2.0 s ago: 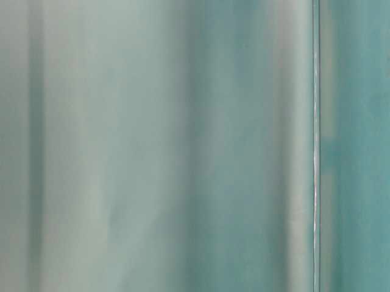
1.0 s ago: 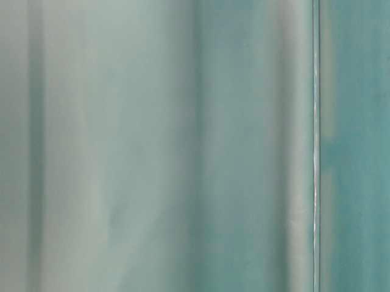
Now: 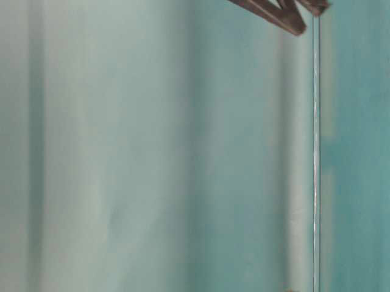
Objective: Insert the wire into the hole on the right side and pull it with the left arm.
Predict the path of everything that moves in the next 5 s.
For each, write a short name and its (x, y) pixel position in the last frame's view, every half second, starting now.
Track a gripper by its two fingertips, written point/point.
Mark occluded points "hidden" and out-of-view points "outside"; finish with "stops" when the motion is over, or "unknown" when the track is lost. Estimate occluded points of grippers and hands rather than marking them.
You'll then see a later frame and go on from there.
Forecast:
thin white wire: hidden hidden hidden hidden hidden hidden hidden (336, 66) (316, 59) (325, 56) hidden
right gripper: (301, 32)/(323, 12) outside outside outside outside outside outside (331, 68)/(336, 61) (311, 55)/(317, 49) (319, 45)/(326, 40) outside
left gripper: (294, 291)/(312, 291) (315, 286)/(333, 291) (331, 281)/(349, 291) (330, 280)/(348, 291) (329, 280)/(347, 291) (329, 280)/(347, 291) (329, 279)/(347, 291) (325, 276)/(343, 291) (318, 268)/(336, 290) (314, 263)/(333, 287) outside

